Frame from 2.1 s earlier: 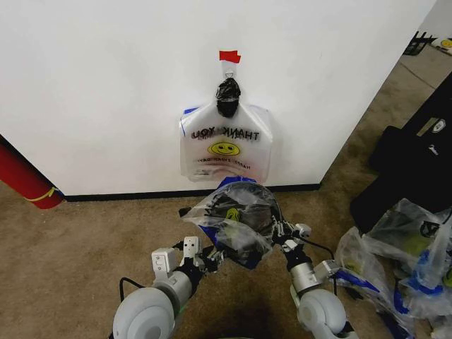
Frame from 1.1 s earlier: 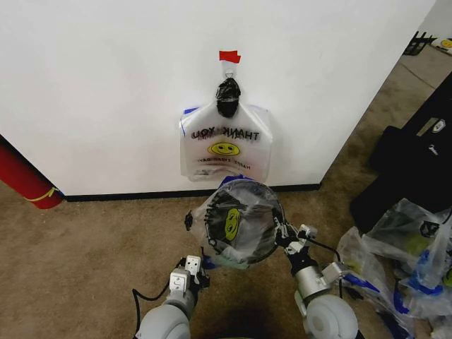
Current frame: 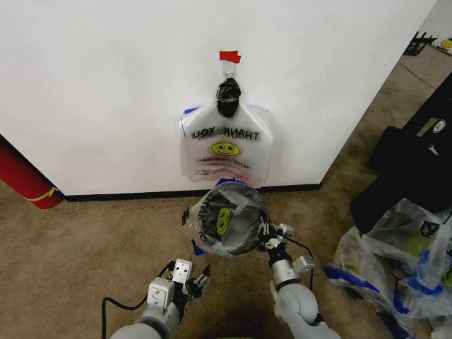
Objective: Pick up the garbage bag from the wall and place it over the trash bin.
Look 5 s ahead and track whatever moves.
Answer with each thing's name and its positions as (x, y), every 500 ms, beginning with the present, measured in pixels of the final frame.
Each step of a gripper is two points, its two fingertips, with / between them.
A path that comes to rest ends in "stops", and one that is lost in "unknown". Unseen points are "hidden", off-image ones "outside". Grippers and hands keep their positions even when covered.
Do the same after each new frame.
clear smiley-face garbage bag: (227, 218) (223, 223) (218, 228) (218, 232) (220, 236) (217, 242) (212, 247) (209, 247) (212, 236) stops
red trash bin with black rim: (232, 215) (227, 220) (222, 225) (222, 229) (224, 233) (221, 240) (217, 246) (214, 246) (216, 235) (218, 234) (215, 235)
robot's left gripper: (191, 262)/(208, 267) (213, 238)/(232, 241) (225, 234)/(227, 234) (232, 238)/(232, 238) (225, 235)/(225, 235) (220, 226)/(220, 226) (217, 221)/(217, 221) (212, 216)/(212, 216) (226, 221)/(226, 221) (223, 216)/(223, 216) (220, 211)/(220, 211)
robot's right gripper: (262, 211)/(261, 211) (253, 216)/(253, 216) (249, 217)/(249, 217) (254, 215)/(254, 215) (257, 218)/(257, 218) (251, 222)/(251, 222) (248, 227)/(247, 227) (244, 227)/(244, 227) (245, 221)/(245, 221) (249, 221)/(249, 221) (243, 222)/(243, 222)

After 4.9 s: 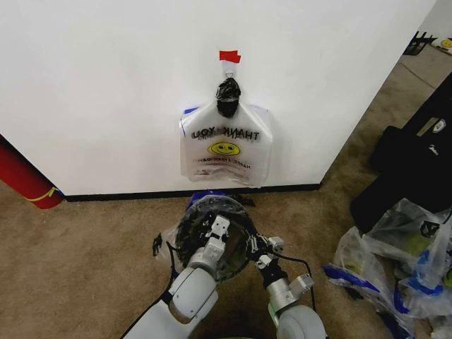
clear smiley-face garbage bag: (211, 237) (208, 241) (205, 246) (207, 247) (207, 245) (200, 247) (209, 238) (223, 229) (237, 238) (248, 246) (247, 251)
red trash bin with black rim: (215, 234) (213, 239) (210, 244) (212, 245) (212, 242) (203, 241) (212, 234) (224, 228) (237, 235) (246, 243) (245, 246)
robot's left gripper: (221, 212)/(221, 212) (213, 205)/(213, 206) (210, 206)/(211, 206) (213, 214)/(213, 214) (216, 237)/(216, 237) (215, 232)/(215, 232) (212, 236)/(212, 236) (225, 235)/(232, 242) (210, 203)/(233, 222) (197, 197)/(222, 217) (195, 197)/(218, 216)
robot's right gripper: (245, 222)/(245, 222) (240, 225)/(240, 225) (235, 228)/(235, 228) (239, 228)/(239, 228) (239, 225)/(239, 225) (230, 228)/(230, 228) (233, 224)/(233, 224) (254, 218)/(254, 218) (268, 220)/(268, 220) (275, 225)/(275, 225) (274, 227)/(274, 227)

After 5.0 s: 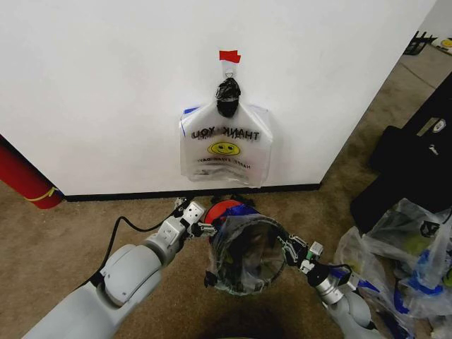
clear smiley-face garbage bag: (247, 251) (247, 255) (253, 227) (255, 215) (249, 215) (239, 213) (230, 217) (227, 224) (224, 230) stops
red trash bin with black rim: (245, 246) (244, 250) (254, 225) (256, 214) (250, 214) (242, 212) (233, 216) (230, 223) (227, 230) stops
robot's left gripper: (195, 197)/(218, 216) (193, 196)/(216, 214) (188, 192)/(213, 210) (191, 215)/(215, 232) (180, 213)/(202, 228) (172, 221)/(196, 236) (150, 225)/(173, 239) (150, 220)/(173, 234) (151, 220)/(174, 233) stops
robot's right gripper: (274, 227)/(274, 227) (273, 228)/(273, 229) (285, 216)/(285, 216) (287, 210)/(287, 210) (282, 211)/(282, 211) (272, 210)/(271, 210) (260, 220)/(260, 220) (255, 227)/(255, 227) (250, 231)/(250, 231) (253, 231)/(250, 229) (269, 230)/(253, 225)

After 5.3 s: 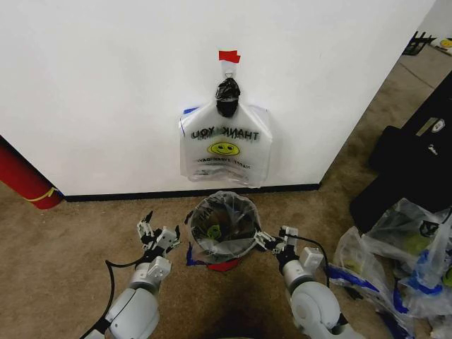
robot's left gripper: (152, 213)/(177, 226) (154, 218)/(178, 231) (152, 219)/(177, 232) (153, 223)/(177, 236) (152, 225)/(176, 238) (155, 225)/(179, 238) (167, 208)/(195, 220) (205, 225)/(233, 236) (221, 228)/(245, 245) (220, 230)/(242, 247) (217, 221)/(243, 237)
robot's right gripper: (279, 228)/(256, 224) (266, 232)/(247, 224) (262, 228)/(244, 223) (259, 220)/(247, 221) (257, 213)/(249, 213) (266, 221)/(254, 218) (256, 219)/(244, 219) (257, 223)/(244, 224) (260, 223)/(247, 225) (264, 220)/(251, 223) (272, 208)/(258, 210)

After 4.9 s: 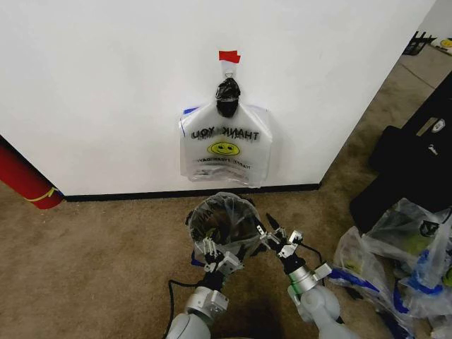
robot's left gripper: (219, 226)/(242, 243) (192, 198)/(226, 208) (131, 173)/(168, 173) (144, 172)/(179, 173) (149, 173)/(184, 175) (159, 177)/(193, 180) (158, 177)/(192, 180) (157, 175)/(191, 178) (159, 174)/(193, 177) (161, 175)/(193, 178) (161, 177)/(194, 180)
robot's right gripper: (267, 213)/(256, 216) (308, 186)/(280, 189) (354, 196)/(314, 197) (383, 206)/(336, 207) (377, 209)/(329, 212) (384, 210)/(335, 209) (378, 211)/(330, 212) (367, 207)/(320, 211) (364, 206)/(317, 211) (358, 206)/(313, 212) (354, 205)/(310, 210)

